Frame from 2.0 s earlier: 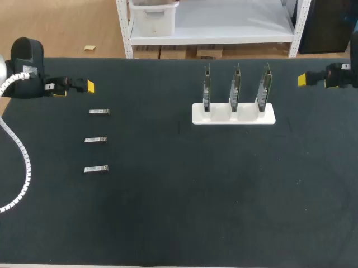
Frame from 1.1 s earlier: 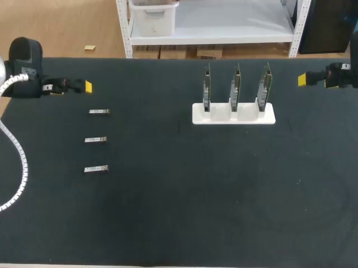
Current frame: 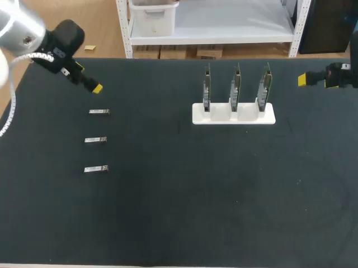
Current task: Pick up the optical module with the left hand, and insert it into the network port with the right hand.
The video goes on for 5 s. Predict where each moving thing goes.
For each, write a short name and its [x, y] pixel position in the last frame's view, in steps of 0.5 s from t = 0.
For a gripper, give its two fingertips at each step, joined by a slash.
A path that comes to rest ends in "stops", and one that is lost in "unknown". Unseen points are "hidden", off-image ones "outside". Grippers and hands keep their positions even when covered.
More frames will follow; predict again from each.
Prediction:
silver optical module: [99, 112] [99, 112] [99, 112] [99, 112] [100, 112] [100, 112] [104, 83] [112, 48] [133, 29] [160, 26] [184, 25]
robot's left gripper: [82, 73]/[98, 90] [93, 90]/[98, 111] [90, 98]/[93, 119] [91, 104]/[92, 125] [91, 107]/[91, 127] [91, 113]/[92, 118] [95, 98]/[97, 100] [105, 56]/[108, 57] [128, 40]/[130, 42] [158, 35]/[159, 38] [185, 34]/[185, 37]

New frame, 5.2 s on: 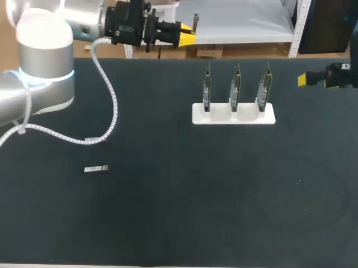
silver optical module: [194, 26] [204, 28] [212, 37] [212, 45] [211, 48] [210, 51] [209, 53] [211, 55] stops
robot's left gripper: [194, 35]/[194, 39] [206, 38]/[206, 41] [212, 47]/[213, 50] [213, 55]/[213, 58] [209, 58]/[210, 61] [210, 59]/[211, 62] [208, 64]/[209, 67] [210, 63]/[211, 65] stops
robot's right gripper: [301, 83]/[325, 85] [301, 83]/[325, 85] [301, 83]/[325, 85] [301, 83]/[325, 85] [301, 83]/[325, 85] [301, 83]/[325, 85] [301, 83]/[325, 85] [301, 83]/[325, 85] [301, 83]/[325, 85] [300, 78]/[324, 74] [291, 64]/[309, 49]

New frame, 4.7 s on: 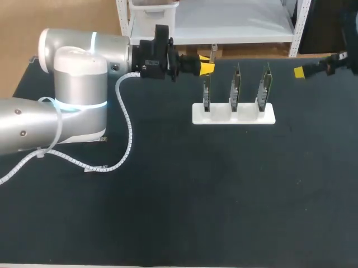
robot's right gripper: [297, 74]/[319, 65] [281, 59]/[295, 41] [259, 58]/[262, 37] [238, 57]/[232, 40] [232, 53]/[225, 37] [229, 56]/[223, 39] [220, 57]/[217, 38] [218, 58]/[214, 39] [214, 58]/[211, 40] [213, 59]/[210, 42] [213, 53]/[212, 48]

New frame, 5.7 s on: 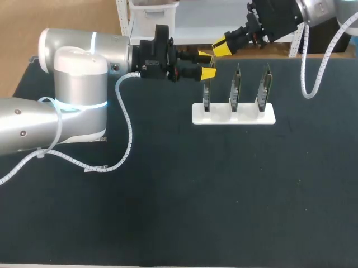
robot's left gripper: [211, 60]/[214, 72] [204, 54]/[208, 74] [194, 61]/[198, 79] [193, 67]/[195, 85] [195, 73]/[197, 90] [196, 76]/[196, 94] stops

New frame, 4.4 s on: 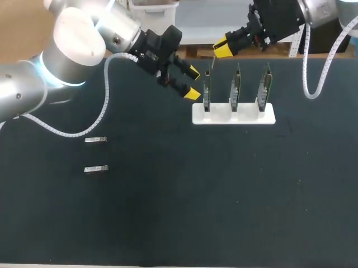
silver optical module: [215, 59] [213, 60] [211, 61] [209, 62] [208, 63] stops
robot's right gripper: [216, 53]/[215, 49] [214, 54]/[213, 51] [212, 56]/[212, 53] [210, 57]/[209, 54] [208, 58]/[208, 55] stops

